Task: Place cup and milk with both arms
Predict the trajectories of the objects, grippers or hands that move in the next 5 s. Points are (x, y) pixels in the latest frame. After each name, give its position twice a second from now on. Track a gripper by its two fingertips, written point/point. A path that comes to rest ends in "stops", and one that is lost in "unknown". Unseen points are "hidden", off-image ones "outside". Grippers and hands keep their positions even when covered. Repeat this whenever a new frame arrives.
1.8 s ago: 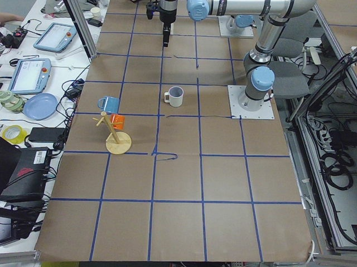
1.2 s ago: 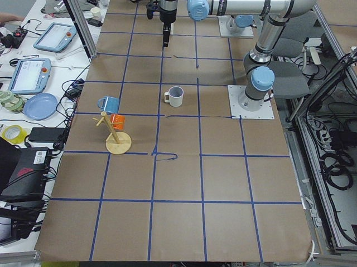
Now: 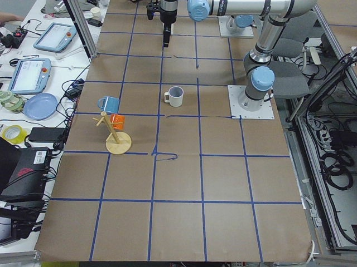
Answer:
robot's left gripper: (166, 48)/(167, 36) (167, 48)/(167, 37) (167, 48)/(167, 37) (166, 48)/(167, 37) (167, 48)/(167, 37) (167, 48)/(167, 37) (165, 58)/(167, 47) (170, 89)/(171, 76) (175, 98)/(175, 86) (173, 103)/(173, 91) (174, 102)/(174, 96)
robot's right gripper: outside outside outside outside outside outside outside (163, 4)/outside (166, 13)/(167, 5) (169, 15)/(169, 8) (168, 14)/(168, 10)

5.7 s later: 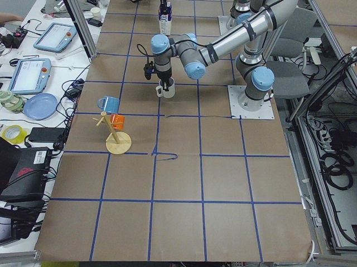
white mug: (167, 88) (163, 76) (160, 64) (157, 55) (159, 56) (160, 56) stops
blue and white milk carton: (165, 18) hidden hidden hidden hidden (166, 39) stops
robot's left gripper: (168, 91)/(168, 90) (160, 68)/(160, 67) (159, 58)/(159, 57) (159, 57)/(159, 56) (160, 58)/(160, 57) (162, 58)/(162, 57) (163, 59)/(163, 56) (161, 59)/(160, 51) (156, 59)/(157, 49) (160, 47)/(161, 36) (162, 42)/(163, 31)
robot's right gripper: (166, 14)/(166, 11) (167, 21)/(168, 17) (169, 28)/(170, 24) (168, 33)/(169, 28) (167, 34)/(169, 30) (165, 33)/(167, 26) (161, 15)/(163, 8) outside outside stops

